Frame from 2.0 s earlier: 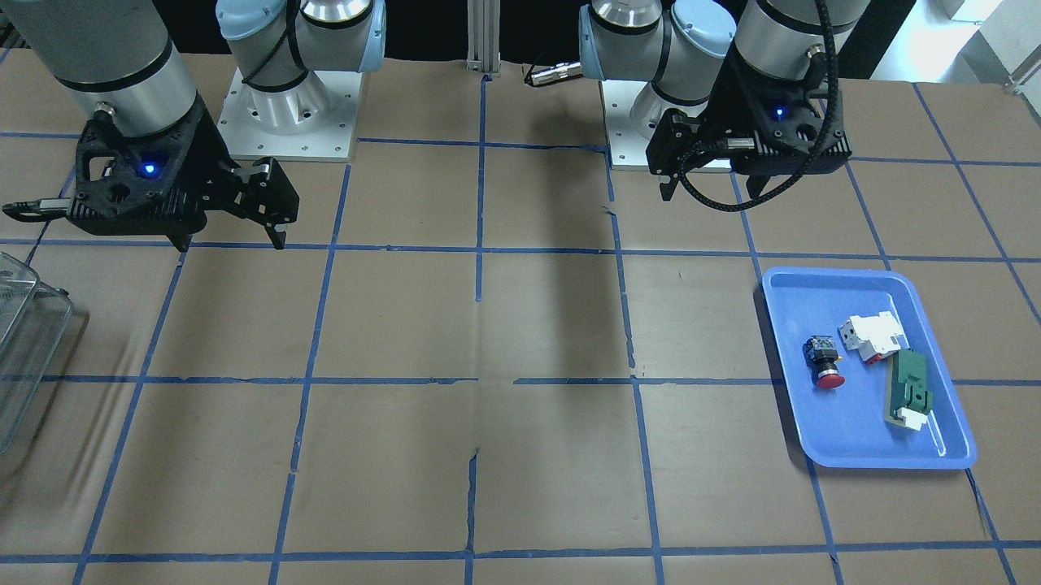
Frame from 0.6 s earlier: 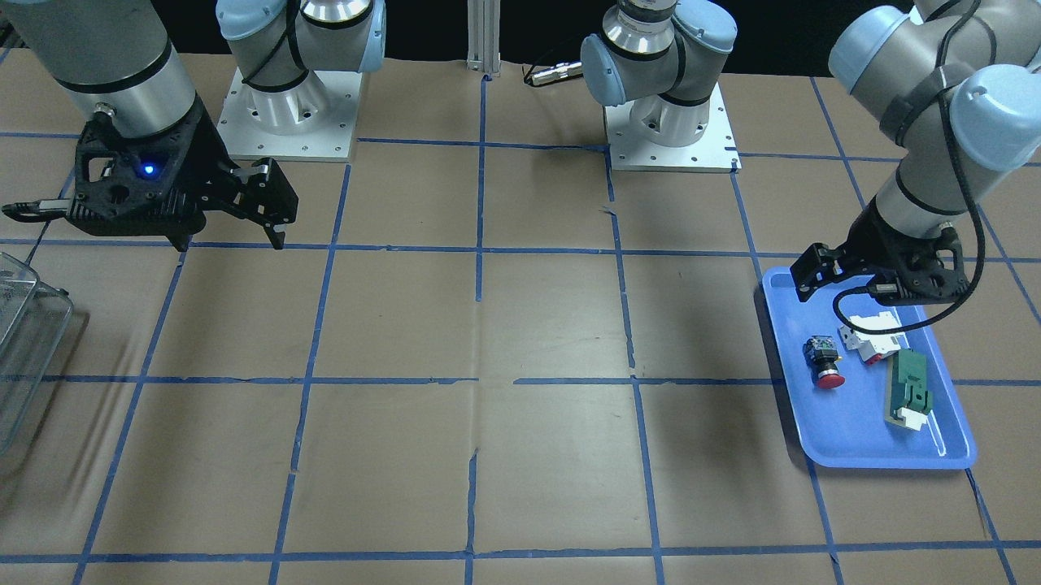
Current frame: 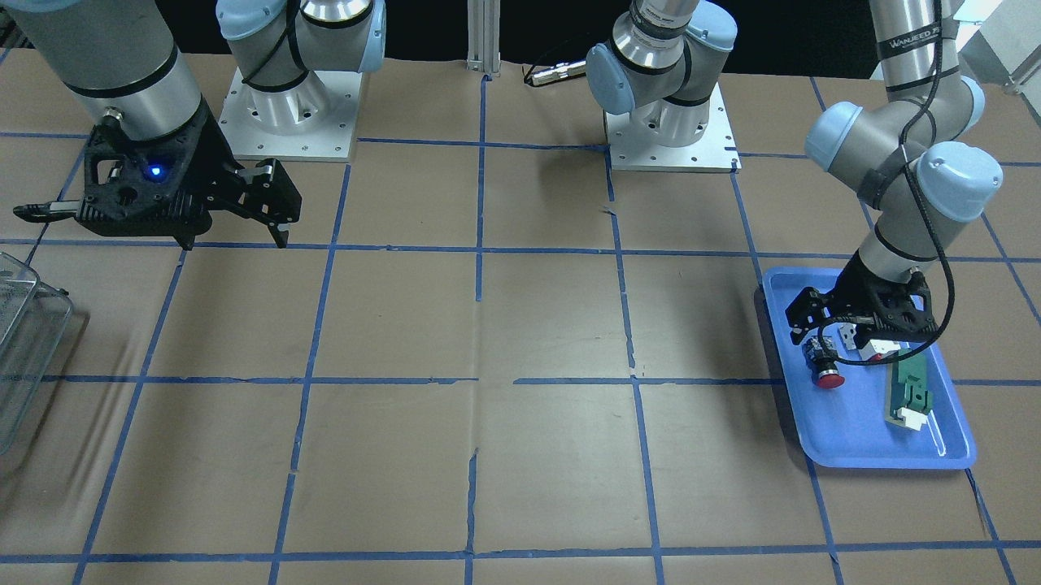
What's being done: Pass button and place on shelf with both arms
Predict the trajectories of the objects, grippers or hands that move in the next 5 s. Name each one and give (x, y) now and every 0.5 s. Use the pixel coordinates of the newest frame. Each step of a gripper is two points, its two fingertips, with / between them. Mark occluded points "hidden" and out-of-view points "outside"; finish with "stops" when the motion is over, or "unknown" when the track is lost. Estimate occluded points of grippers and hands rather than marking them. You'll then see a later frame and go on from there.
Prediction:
red push button: (823, 361) (823, 361) (823, 361) (823, 361) (823, 361) (823, 361) (821, 359) (813, 352) (805, 345) (752, 323) (598, 271)
robot's left gripper: (852, 344)/(794, 341) (857, 354)/(802, 350) (843, 350)/(793, 346) (833, 345)/(788, 342) (835, 348)/(794, 345) (840, 351)/(797, 347) (829, 353)/(804, 351) (845, 356)/(820, 353) (862, 354)/(830, 346) (770, 318)/(736, 300) (628, 281)/(608, 255)
robot's right gripper: (281, 242)/(196, 243) (281, 241)/(196, 243) (282, 242)/(196, 244) (280, 243)/(194, 245) (280, 243)/(195, 245) (280, 243)/(195, 244) (280, 243)/(195, 245) (280, 242)/(194, 244) (272, 244)/(186, 246) (274, 249)/(188, 262) (299, 259)/(224, 296)

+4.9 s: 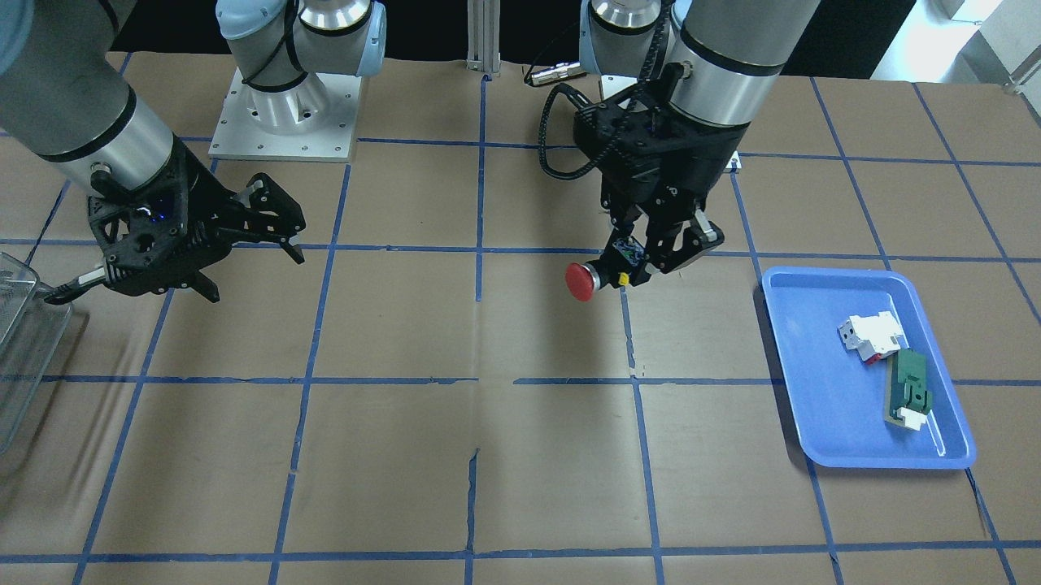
red push button: (605, 271) (548, 268) (490, 265) (476, 261) (463, 257) stops
robot's left gripper: (638, 282)/(616, 256) (578, 294)/(574, 265) (518, 296)/(519, 266) (483, 288)/(486, 259) stops
robot's right gripper: (298, 258)/(221, 293) (280, 265)/(215, 319) (313, 283)/(269, 348) (371, 282)/(344, 354) (386, 240)/(366, 312) (432, 179)/(419, 249) (443, 177)/(431, 245) (442, 202)/(426, 271) (449, 216)/(429, 289) (475, 210)/(457, 284) (480, 233)/(467, 291)

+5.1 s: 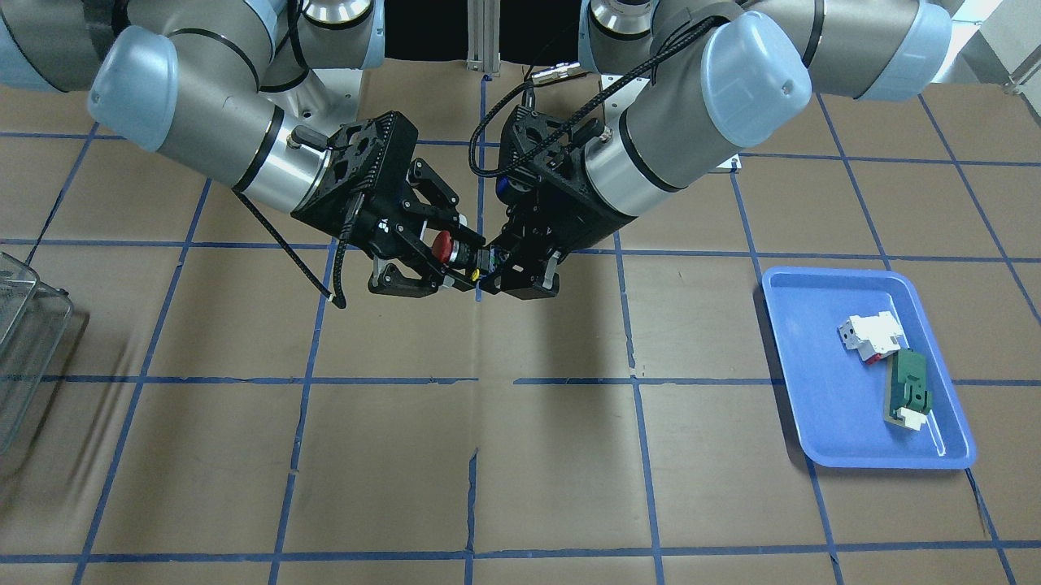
red push button: (462, 257) (437, 271) (413, 285) (372, 298) (171, 305) (41, 309) hidden hidden hidden hidden hidden
robot's left gripper: (485, 287)/(488, 257) (484, 293)/(487, 262) (489, 309)/(495, 243) (515, 299)/(509, 231) (559, 271)/(529, 201) (603, 257)/(548, 194) (663, 245)/(585, 202) (716, 213)/(629, 198) (720, 197)/(635, 187) (715, 197)/(632, 187) (708, 197)/(625, 186)
robot's right gripper: (480, 239)/(470, 287) (479, 249)/(472, 281) (475, 250)/(468, 283) (393, 291)/(381, 322) (215, 318)/(192, 346) outside outside outside outside outside (85, 237)/(0, 295)

